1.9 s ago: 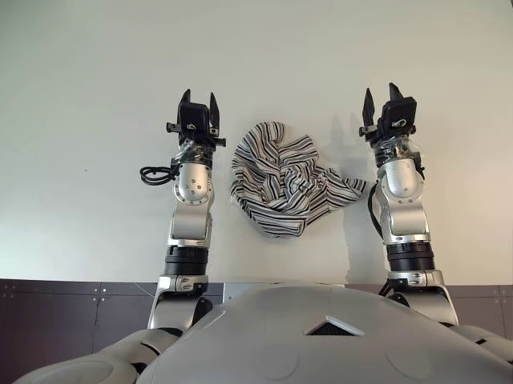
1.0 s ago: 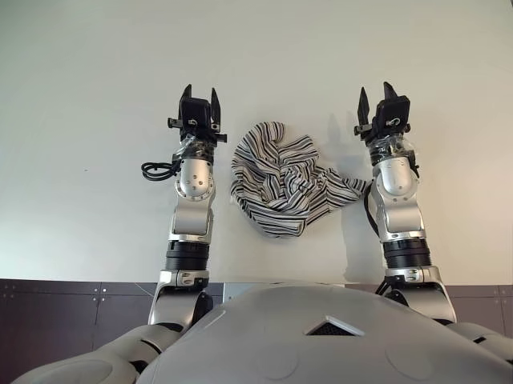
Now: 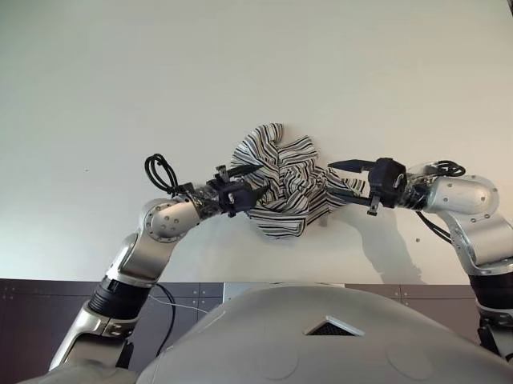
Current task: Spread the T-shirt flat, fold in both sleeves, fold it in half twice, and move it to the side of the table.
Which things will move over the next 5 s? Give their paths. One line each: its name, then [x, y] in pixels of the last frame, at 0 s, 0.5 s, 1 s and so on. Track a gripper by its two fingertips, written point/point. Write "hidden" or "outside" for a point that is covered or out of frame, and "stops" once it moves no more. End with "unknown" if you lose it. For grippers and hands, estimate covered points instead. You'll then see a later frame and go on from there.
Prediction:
black and white striped T-shirt: [288, 182] [270, 174] [263, 172] [259, 161] [259, 158] [262, 163] [262, 163] [262, 163] [262, 165] [263, 171] [266, 155]
left gripper: [264, 166]/[269, 186] [243, 158]/[249, 177] [237, 156]/[243, 176] [218, 146]/[225, 166] [211, 149]/[219, 170] [220, 128]/[233, 148] [203, 159]/[214, 181] [211, 190]/[214, 209] [221, 197]/[221, 208] [230, 204]/[231, 212] [227, 167]/[226, 171]
right gripper: [328, 165]/[328, 192] [326, 151]/[320, 173] [319, 156]/[311, 174] [324, 157]/[318, 174] [355, 169]/[346, 187] [354, 154]/[345, 173] [357, 158]/[347, 175] [357, 160]/[345, 177] [352, 158]/[341, 177] [349, 154]/[339, 173] [337, 133]/[329, 158]

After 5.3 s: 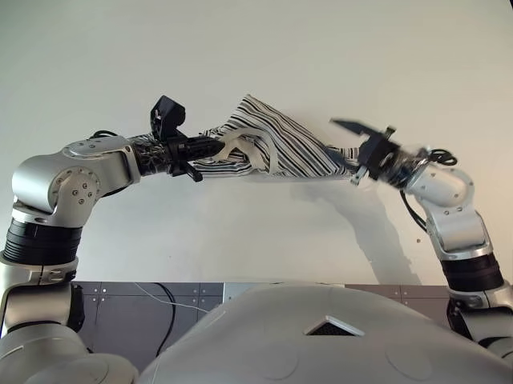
black and white striped T-shirt: [268, 146] [269, 145] [270, 143] [270, 140] [271, 139] [271, 137] [272, 154] [273, 172] [273, 174] [274, 174] [295, 117]
left gripper: [224, 144]/[224, 147] [230, 143]/[229, 145] [231, 139]/[230, 142] [230, 137]/[229, 140] [231, 132]/[230, 135] [231, 127]/[231, 131] [230, 144]/[230, 148] [229, 164]/[229, 167] [230, 166]/[229, 169] [230, 166]/[229, 170] [222, 73]/[221, 77]
right gripper: [330, 120]/[324, 150] [321, 164]/[320, 180] [317, 161]/[318, 170] [319, 155]/[320, 161] [320, 150]/[321, 155] [322, 145]/[322, 149] [309, 168]/[308, 176] [294, 192]/[295, 204] [293, 187]/[296, 198] [298, 188]/[301, 194] [385, 66]/[384, 78]

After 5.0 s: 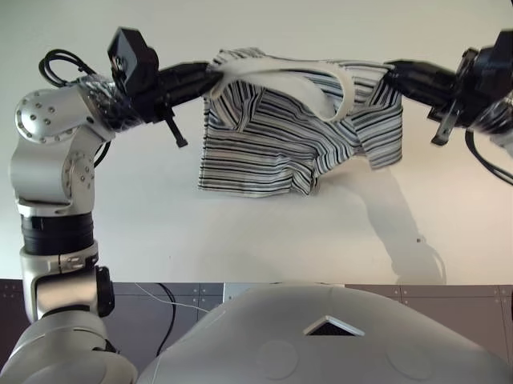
black and white striped T-shirt: [295, 117] [290, 33] [298, 45] [301, 93] [293, 156] [293, 154] [300, 134] [301, 130] [301, 131] [302, 132] [305, 130]
left gripper: [222, 73]/[221, 77] outside outside [226, 109]/[225, 118] [225, 193]/[224, 213] [233, 136]/[234, 155] [239, 77]/[244, 96] [233, 144]/[234, 160] [227, 214]/[224, 229] [228, 182]/[229, 200] [250, 183]/[249, 200]
right gripper: [385, 66]/[384, 78] outside outside [366, 66]/[366, 75] [358, 208]/[358, 224] [337, 110]/[334, 127] [357, 59]/[350, 78] [352, 107]/[347, 126] [341, 168]/[338, 185] [353, 179]/[351, 193] [371, 162]/[372, 175]

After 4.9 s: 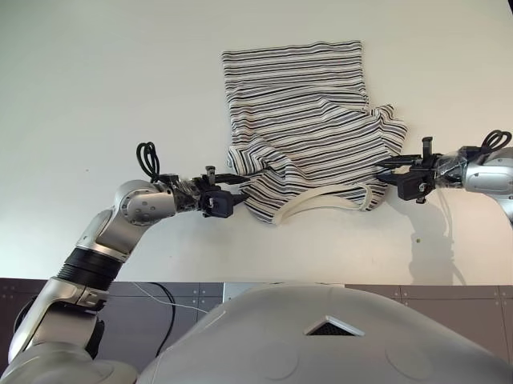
black and white striped T-shirt: [306, 130] [300, 139] [297, 144] [293, 144] [286, 144] [284, 144] [283, 143] [282, 141] [280, 138] stops
left gripper: [250, 179]/[249, 196] [242, 204]/[240, 221] [234, 188]/[235, 206] [226, 168]/[230, 186] [216, 165]/[222, 182] [225, 139]/[230, 159] [258, 149]/[261, 168] [287, 167]/[288, 184] [274, 164]/[276, 180] [268, 164]/[269, 180] [268, 169]/[269, 186]
right gripper: [373, 164]/[375, 176] [353, 142]/[352, 156] [383, 118]/[376, 133] [388, 136]/[380, 153] [350, 178]/[347, 201] [347, 175]/[347, 200] [342, 166]/[344, 193] [348, 147]/[347, 176] [389, 115]/[367, 136] [334, 180]/[328, 200] [353, 183]/[347, 203]

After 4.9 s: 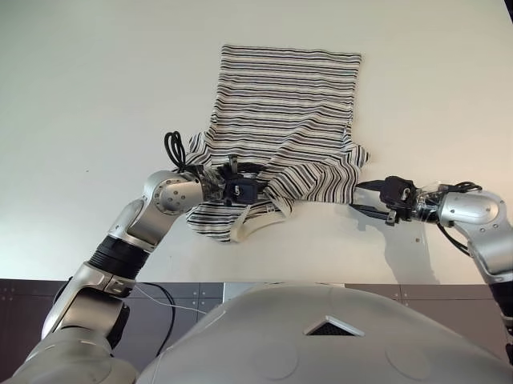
black and white striped T-shirt: [277, 139] [278, 141] [295, 161] [295, 161] [294, 162] [291, 162] [291, 162] [294, 161] stops
left gripper: [267, 168]/[269, 185] [273, 171]/[273, 189] [268, 128]/[273, 148] [174, 138]/[188, 151] [178, 172]/[190, 182] [167, 178]/[180, 184] [172, 178]/[173, 180] [216, 183]/[218, 186] [233, 190]/[235, 195] [227, 198]/[230, 208] [216, 199]/[219, 208]
right gripper: [354, 186]/[349, 205] [347, 174]/[342, 195] [390, 206]/[391, 227] [415, 179]/[407, 198] [433, 156]/[417, 171] [431, 162]/[414, 176] [430, 163]/[413, 178] [423, 164]/[407, 178] [418, 162]/[402, 177] [408, 171]/[393, 185] [396, 188]/[383, 204]

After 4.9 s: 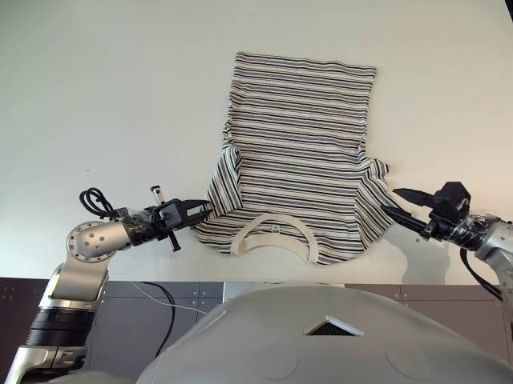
black and white striped T-shirt: [296, 162] [306, 162] [313, 160] [311, 160] stops
left gripper: [210, 202]/[212, 210] [240, 190]/[244, 199] [239, 188]/[244, 196] [239, 183]/[244, 191] [238, 178]/[244, 185] [239, 176]/[244, 184] [242, 180]/[246, 188] [231, 198]/[234, 207] [217, 226]/[217, 236] [235, 229]/[232, 244] [243, 226]/[239, 233]
right gripper: [393, 190]/[380, 206] [408, 179]/[398, 197] [438, 191]/[424, 196] [421, 180]/[412, 184] [403, 169]/[401, 172] [370, 188]/[368, 191] [361, 196]/[356, 204] [370, 195]/[366, 204] [390, 180]/[385, 189] [417, 167]/[411, 176] [436, 182]/[430, 192]

